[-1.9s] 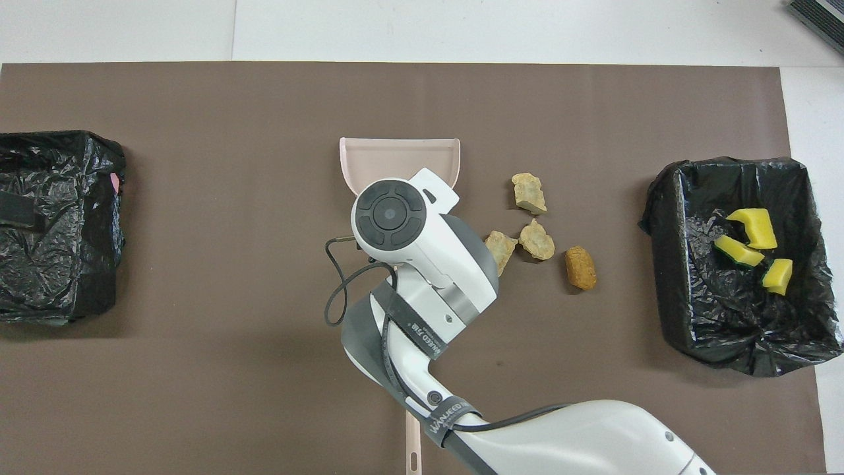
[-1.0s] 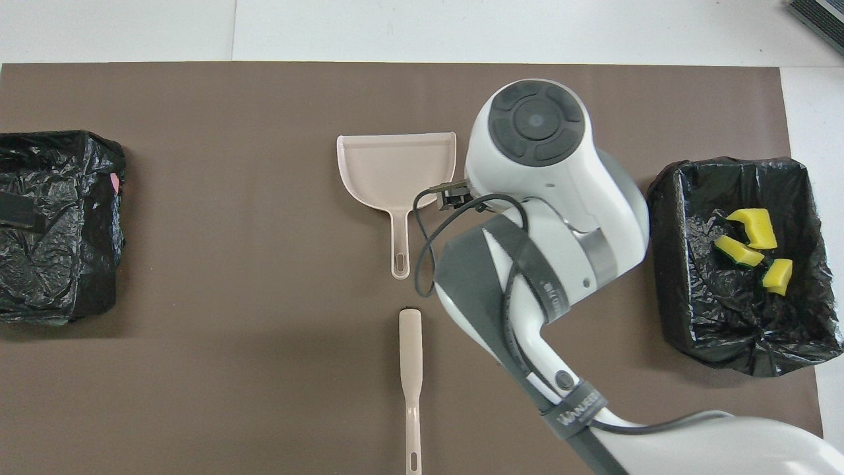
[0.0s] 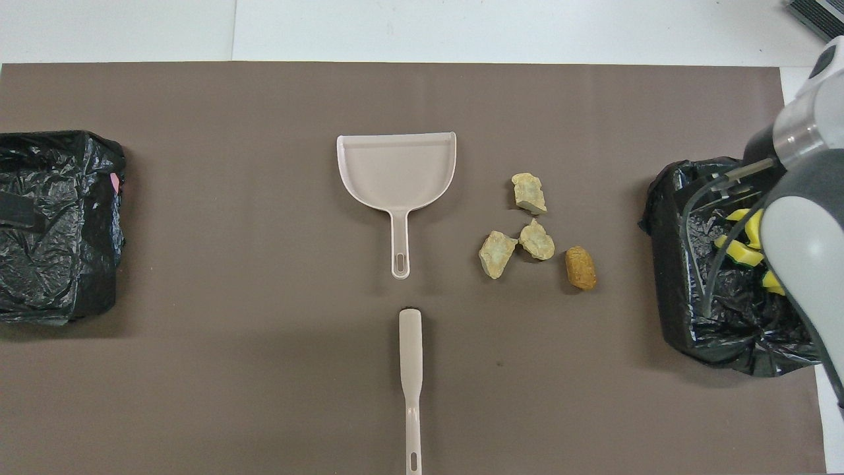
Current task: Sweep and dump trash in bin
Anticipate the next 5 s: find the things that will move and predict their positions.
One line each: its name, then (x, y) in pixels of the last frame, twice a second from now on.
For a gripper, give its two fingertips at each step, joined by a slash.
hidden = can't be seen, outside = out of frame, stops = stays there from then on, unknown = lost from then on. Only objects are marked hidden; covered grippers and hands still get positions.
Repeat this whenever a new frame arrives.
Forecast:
beige hand brush: (411, 391) (411, 391) (411, 391) (411, 391) (411, 391) (411, 391) (411, 391) (411, 391) (421, 394) (486, 380) (577, 335)
robot's left gripper: (33, 224)/outside (33, 224)/outside (33, 224)/outside (33, 224)/outside (32, 229)/outside (67, 248)/outside (248, 251)/(183, 242) (335, 245)/(278, 242) (408, 245)/(356, 244) (418, 252)/(367, 249) (419, 246)/(369, 244)
robot's right gripper: (749, 184)/(682, 205) (735, 234)/(672, 252) (624, 291)/(563, 308) (528, 340)/(470, 351) (455, 383)/(400, 385) (432, 416)/(384, 418) (429, 414)/(394, 414) (432, 419)/(401, 418) (428, 423)/(414, 423) (490, 419)/(475, 417) (601, 362)/(584, 360)

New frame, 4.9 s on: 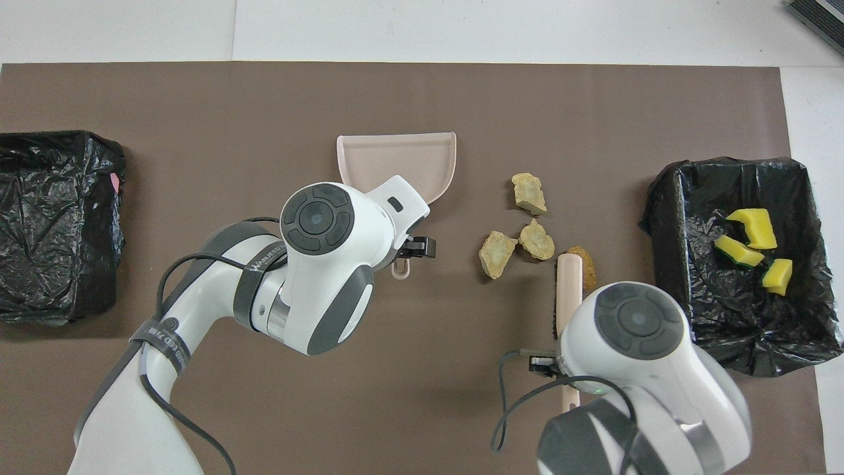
pale pink dustpan: (397, 186) (397, 186) (393, 186) (379, 184) (363, 188) (347, 216) (334, 245) (323, 270) (349, 290) (361, 302) (361, 305)
beige hand brush: (568, 339) (607, 322) (616, 311) (571, 307) (530, 302) (529, 286) (543, 267) (586, 246) (562, 251) (510, 274) (445, 306)
pale yellow food chunk: (529, 193) (529, 193) (529, 193) (529, 193) (529, 193) (529, 193) (529, 193) (527, 193) (505, 199) (454, 216) (399, 240)
orange-striped pastry piece: (537, 240) (537, 240) (532, 239) (513, 235) (494, 230) (486, 227) (484, 225) (470, 228) (475, 227) (441, 248) (380, 276)
pale yellow food wedge: (497, 253) (497, 253) (494, 252) (480, 249) (464, 246) (447, 256) (436, 272) (433, 277) (433, 277) (416, 289) (385, 306)
golden brown nugget: (580, 268) (580, 268) (570, 269) (533, 272) (497, 275) (474, 284) (456, 297) (450, 301) (452, 302) (450, 304) hidden
robot's left gripper: (418, 248)/(368, 245) (421, 244)/(372, 241) (413, 247)/(390, 245) (409, 245)/(392, 244) (332, 248)/(315, 243) (303, 283)/(291, 271) (266, 288)/(259, 273) (246, 300)/(241, 284) (281, 334)/(274, 318) (294, 349)/(287, 333) (293, 350)/(286, 334)
robot's right gripper: (576, 375)/(560, 373) (648, 341)/(633, 340) (631, 336)/(617, 335) (587, 327)/(574, 327) (539, 329)/(525, 330) (497, 326)/(484, 326) (532, 307)/(518, 309) (605, 272)/(590, 274) (588, 267)/(576, 272) (523, 296)/(511, 303) (456, 340)/(444, 346)

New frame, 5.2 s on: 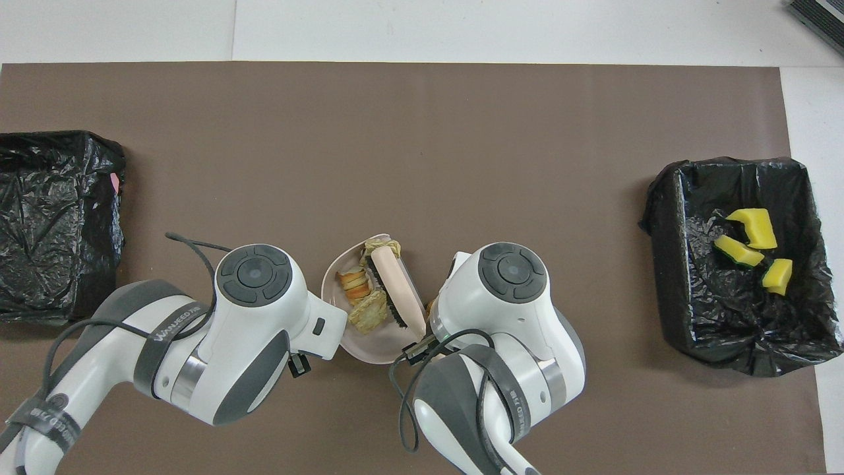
pale pink dustpan: (361, 305) (361, 305) (361, 305) (361, 305) (361, 305) (361, 305) (348, 287) (344, 286) (342, 286) (328, 278) (280, 250)
beige hand brush: (419, 317) (473, 298) (515, 336) (457, 349) (434, 337) (471, 299) (448, 273) (414, 287) (442, 302) (444, 341) (406, 391)
pale yellow food chunk: (382, 251) (393, 245) (393, 245) (393, 245) (393, 245) (393, 245) (391, 232) (370, 242) (370, 245) (356, 238) (312, 209)
orange-striped pastry piece: (353, 284) (356, 284) (356, 284) (356, 284) (357, 282) (357, 282) (351, 263) (345, 264) (344, 264) (328, 255) (284, 226)
pale yellow food wedge: (369, 310) (371, 310) (371, 310) (371, 310) (363, 314) (363, 314) (352, 295) (345, 294) (342, 295) (322, 286) (275, 258)
golden brown nugget: hidden (450, 314) (451, 311) (410, 323) (380, 341) (380, 342) (366, 324) (362, 322) (358, 323) (336, 317) (289, 292)
robot's left gripper: (293, 350)/(286, 334) (293, 350)/(286, 334) (293, 350)/(286, 333) (293, 349)/(286, 333) (293, 349)/(286, 333) (293, 349)/(286, 332) (283, 323)/(278, 306) (276, 318)/(272, 301) (275, 316)/(272, 299) (254, 301)/(252, 284) (196, 270)/(197, 253)
robot's right gripper: (438, 345)/(426, 352) (488, 334)/(475, 340) (533, 363)/(519, 366) (471, 382)/(458, 385) (445, 371)/(432, 374) (486, 329)/(472, 333) (462, 285)/(450, 290) (431, 314)/(418, 321) (483, 319)/(469, 323) (460, 375)/(445, 376) (413, 428)/(398, 428)

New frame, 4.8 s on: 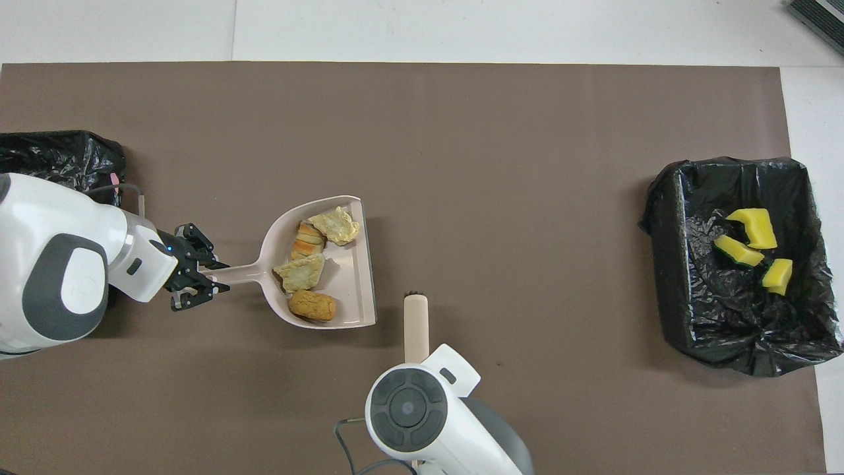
pale pink dustpan: (305, 265) (239, 223) (102, 218) (18, 238) (0, 240) hidden hidden hidden (4, 230) (62, 222) (219, 215)
beige hand brush: (417, 381) (388, 408) stops
pale yellow food chunk: (335, 226) (272, 181) (139, 173) (53, 189) hidden hidden (28, 172) (25, 164) stops
orange-striped pastry piece: (307, 241) (244, 201) (112, 195) (25, 210) hidden hidden (9, 214) (2, 238) (1, 239) hidden (1, 239)
pale yellow food wedge: (299, 273) (234, 232) (102, 228) (16, 244) hidden hidden (53, 219) (50, 210) (50, 208) hidden (50, 208)
golden brown nugget: (313, 306) (248, 268) (116, 265) (29, 284) hidden hidden (3, 272) (0, 283) stops
robot's left gripper: (224, 286)/(224, 269) (136, 249)/(136, 230) outside outside outside outside outside outside outside outside (132, 245)/(129, 226)
robot's right gripper: (432, 414)/(417, 414) (397, 439)/(384, 439) (415, 438)/(374, 439) (458, 398)/(400, 407) (563, 330)/(501, 347) (700, 272)/(638, 293) (776, 221)/(708, 236) (798, 217)/(727, 223) stops

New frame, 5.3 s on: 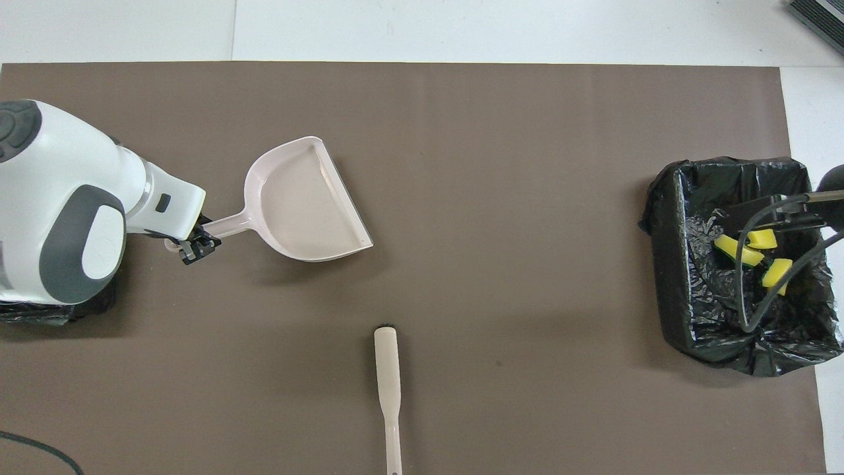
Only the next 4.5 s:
pale pink dustpan: (287, 205) (327, 191) (360, 194) (381, 195) (384, 196) stops
robot's left gripper: (213, 241)/(206, 224) (283, 244)/(267, 237) (352, 249)/(335, 247) (371, 252)/(354, 250) (377, 255)/(360, 253) (392, 256)/(343, 253) (352, 254)/(296, 253) (214, 226)/(149, 232) (87, 227)/(12, 229) (71, 226)/outside
robot's right gripper: (798, 221)/(729, 225) (798, 226)/(729, 229) (798, 227)/(729, 232) (801, 227)/(733, 233) (802, 228)/(734, 236) (801, 228)/(733, 237) (802, 228)/(734, 237) (819, 221)/(748, 229) stops

